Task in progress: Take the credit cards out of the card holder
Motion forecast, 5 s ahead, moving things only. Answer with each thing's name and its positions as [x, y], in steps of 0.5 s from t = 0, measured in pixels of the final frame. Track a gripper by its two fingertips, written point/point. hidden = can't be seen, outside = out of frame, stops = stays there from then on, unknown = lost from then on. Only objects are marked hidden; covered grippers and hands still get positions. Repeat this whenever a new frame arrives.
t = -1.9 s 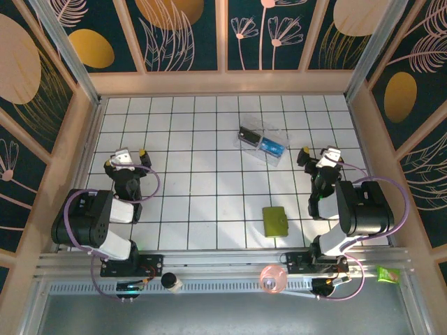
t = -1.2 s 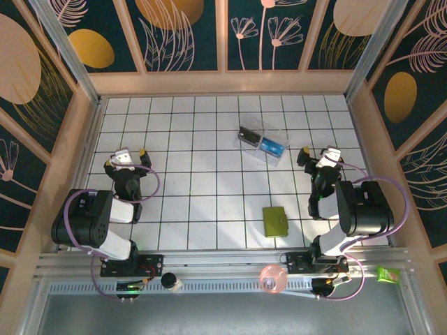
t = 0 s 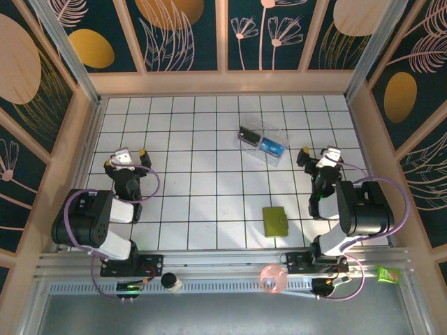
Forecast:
clear plastic card tray: [262, 142] [262, 142] [262, 142] [262, 142] [262, 142] [259, 141] [248, 147] [232, 151] [225, 151] stops
robot's left gripper: [113, 158]/[137, 149] [99, 153]/[118, 137] [112, 153]/[122, 135] [144, 152]/[152, 142] [151, 153]/[158, 144] [152, 151]/[160, 143] [156, 151]/[163, 143] [157, 153]/[164, 145] [157, 153]/[166, 145] [161, 161]/[173, 151] [163, 166]/[174, 156]
robot's right gripper: [310, 147]/[334, 153] [330, 122]/[350, 139] [319, 127]/[335, 145] [288, 133]/[300, 141] [286, 131]/[295, 137] [284, 133]/[290, 136] [271, 133]/[276, 135] [253, 135]/[258, 137] [242, 135]/[254, 139] [257, 153]/[271, 157] [271, 198]/[287, 205]

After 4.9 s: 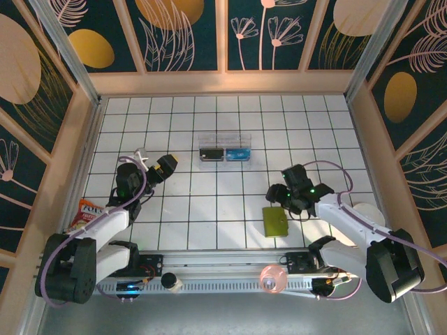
green card holder: [275, 222] [266, 224] [256, 226] [255, 226] [240, 203] [225, 173] [219, 160] [215, 156] [212, 155] [209, 154] [208, 154]
robot's left gripper: [162, 165]/[174, 155] [163, 166]/[175, 156] [164, 166]/[175, 157] [165, 167]/[176, 157] [174, 164]/[186, 156] [191, 155]/[197, 152] [207, 156]/[210, 157] [209, 156]/[209, 156] [203, 154]/[203, 154] stops
robot's right gripper: [270, 194]/[286, 201] [259, 212]/[273, 217] [250, 216]/[265, 216] [254, 216]/[259, 216] [241, 193]/[244, 193] [231, 157]/[233, 156] [224, 148]/[225, 148] [221, 144]/[224, 144] [223, 139]/[234, 139] [215, 146]/[223, 144] [220, 146]/[220, 146]

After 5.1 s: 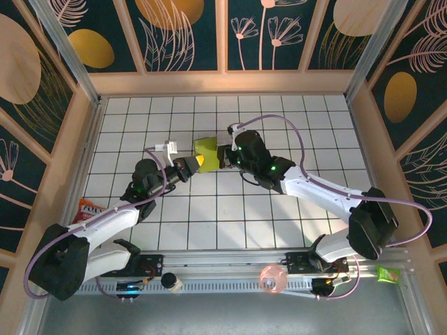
green card holder: [207, 154] [214, 160] [214, 159] [216, 163] [217, 166] [235, 173] [240, 192] [227, 199] [224, 200] [226, 199] [230, 197]
robot's left gripper: [200, 155]/[200, 155] [204, 159]/[204, 159] [206, 158]/[206, 158] [207, 161]/[207, 161] [208, 164]/[209, 164] [197, 159]/[205, 158] [188, 163]/[199, 159] [182, 164]/[193, 160] [182, 165]/[194, 161] [190, 170]/[199, 168] [203, 180]/[210, 178]
robot's right gripper: [220, 146]/[220, 146] [231, 149]/[231, 149] [234, 152]/[243, 148] [224, 159]/[232, 153] [221, 166]/[224, 162] [235, 169]/[238, 169] [232, 190]/[238, 189] [213, 194]/[230, 187] [212, 204]/[228, 194] [222, 196]/[225, 194] [238, 189]/[238, 189]

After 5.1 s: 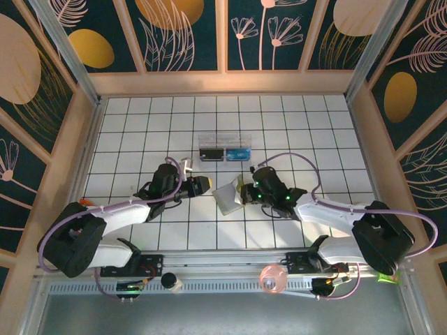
robot's left gripper: [204, 181]/[210, 180] [209, 184]/[217, 183] [212, 187]/[219, 186] [215, 186]/[221, 185] [206, 184]/[212, 183] [204, 189]/[212, 187] [211, 189]/[219, 187] [219, 187]/[227, 185] [224, 187]/[228, 186] [228, 191]/[231, 190] [229, 188]/[229, 188]
robot's right gripper: [242, 188]/[242, 188] [253, 195]/[260, 196] [255, 194]/[267, 195] [255, 173]/[266, 173] [220, 175]/[224, 174] [234, 188]/[238, 188] [245, 194]/[246, 194] [244, 194]/[245, 194] [244, 194]/[245, 194] [242, 193]/[244, 193] [238, 191]/[242, 190]

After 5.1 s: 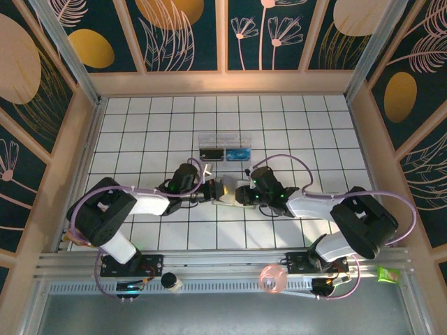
robot's left gripper: [227, 189]/[227, 189] [218, 193]/[224, 191] [227, 189]/[232, 188] [226, 193]/[232, 192] [230, 189]/[237, 188] [233, 189]/[240, 188] [226, 185]/[236, 186] [228, 178]/[240, 180] [228, 182]/[238, 185] stops
robot's right gripper: [236, 191]/[241, 191] [232, 190]/[236, 190] [236, 190]/[241, 189] [239, 195]/[247, 194] [238, 193]/[247, 192] [242, 194]/[250, 193] stops

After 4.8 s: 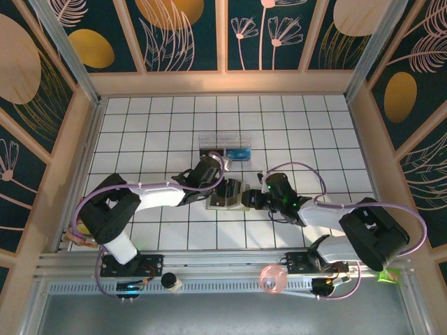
black credit card: [233, 193] [233, 193] [228, 194] [224, 195] stops
robot's left gripper: [227, 181]/[239, 184] [228, 184]/[237, 186] [224, 183]/[233, 185] [215, 185]/[224, 186] [201, 195]/[210, 196] [206, 186]/[216, 187] [205, 189]/[213, 190] stops
robot's right gripper: [242, 195]/[250, 194] [242, 195]/[251, 195] [244, 195]/[253, 195] [255, 194]/[265, 195] [239, 185]/[243, 185] [235, 193]/[237, 193] [236, 192]/[239, 192] [224, 188]/[228, 188] [226, 189]/[230, 190] stops

